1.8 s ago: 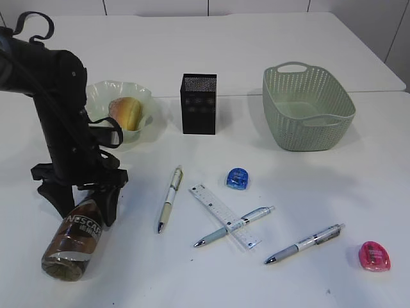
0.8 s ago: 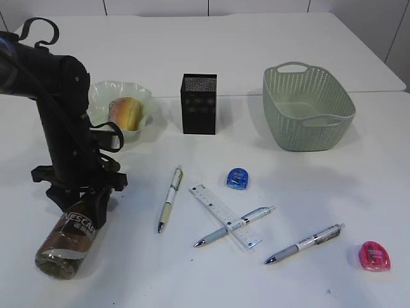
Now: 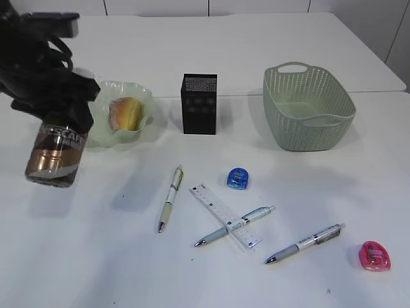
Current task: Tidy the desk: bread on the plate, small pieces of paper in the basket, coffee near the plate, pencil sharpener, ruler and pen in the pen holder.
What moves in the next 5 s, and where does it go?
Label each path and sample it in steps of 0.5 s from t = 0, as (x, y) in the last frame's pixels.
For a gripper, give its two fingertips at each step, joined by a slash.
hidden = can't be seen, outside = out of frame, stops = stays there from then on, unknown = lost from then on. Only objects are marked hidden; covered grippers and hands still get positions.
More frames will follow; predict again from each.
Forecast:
brown Nescafe coffee bottle: (60, 143) (64, 121) (69, 100) (76, 109) (82, 129) (85, 145) (86, 151) stops
robot's left gripper: (64, 119)/(84, 120) (54, 88)/(75, 91) (60, 78)/(80, 84) (71, 89)/(90, 94) (80, 120)/(98, 124) (82, 130)/(100, 134) (84, 138)/(101, 142) (83, 138)/(103, 142) (73, 131)/(102, 136) (65, 107)/(96, 111) (60, 89)/(92, 95)

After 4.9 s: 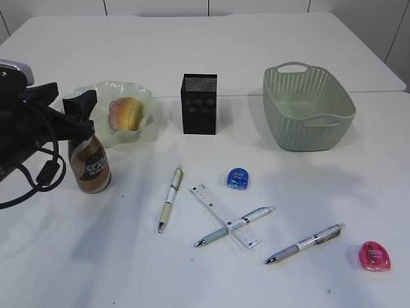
robot's left gripper: (61, 90)/(93, 95) (49, 77)/(82, 82) (26, 70)/(61, 76) outside/(5, 84) outside outside outside outside outside stops
robot's right gripper: outside outside outside outside outside outside outside (391, 205)/outside (376, 219)/outside (376, 243)/outside (367, 242)/(409, 247)

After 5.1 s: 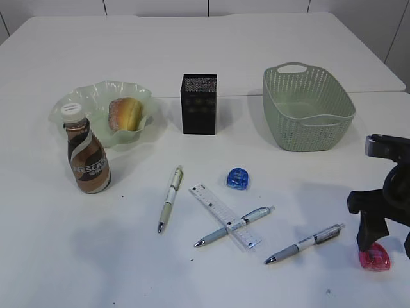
pink pencil sharpener: (374, 257) (374, 257) (374, 257) (374, 257) (375, 257) (375, 257) (376, 257) (377, 257) (378, 256) (384, 248) (365, 194)
robot's right gripper: (365, 246)/(407, 252) (359, 253)/(400, 259) (359, 260)/(399, 264) (359, 257)/(399, 261) (360, 257)/(400, 261) (359, 264)/(399, 267) (359, 262)/(397, 265) (364, 267)/(391, 269) (366, 267)/(391, 270) (371, 263)/(397, 265) (346, 203)/(371, 205)

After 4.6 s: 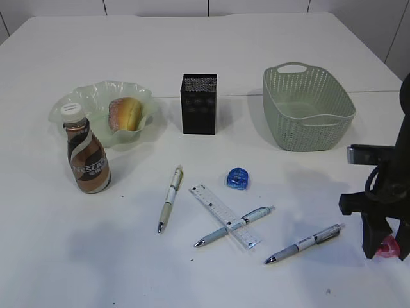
pink pencil sharpener: (386, 246) (357, 174) (328, 103) (299, 45) (269, 40) (242, 36) (224, 41) (209, 53) (200, 67) (197, 72) (197, 74)
robot's right gripper: (372, 257)/(399, 257) (337, 182)/(361, 185) (301, 93)/(321, 98) (288, 40)/(307, 46) (255, 29)/(273, 31) (225, 44)/(242, 43) (212, 41)/(228, 39) (203, 60)/(218, 58) (191, 74)/(205, 71) (192, 70)/(207, 66) (193, 76)/(207, 72)

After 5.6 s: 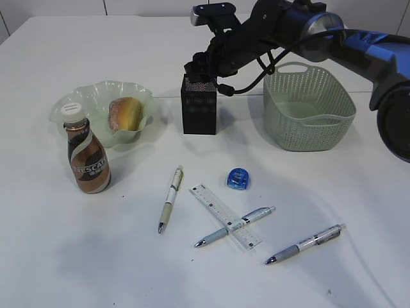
robot's right gripper: (192, 78)/(208, 73) (190, 81)/(210, 75) (196, 59)/(217, 51) outside (255, 12)/(289, 9) (272, 102)/(307, 101) (264, 126)/(299, 132) (253, 141)/(288, 148) (236, 136)/(268, 146) (221, 143)/(252, 152) (220, 153)/(250, 159)

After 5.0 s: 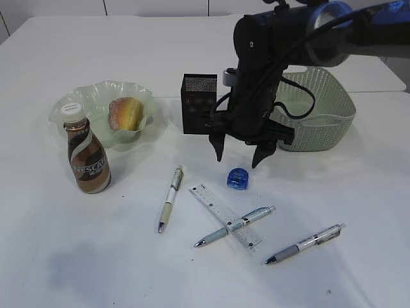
robot's right gripper: (220, 153)/(250, 159) (227, 172)/(257, 177) (221, 167)/(250, 173) (220, 171)/(249, 176) (223, 178)/(253, 183) stops

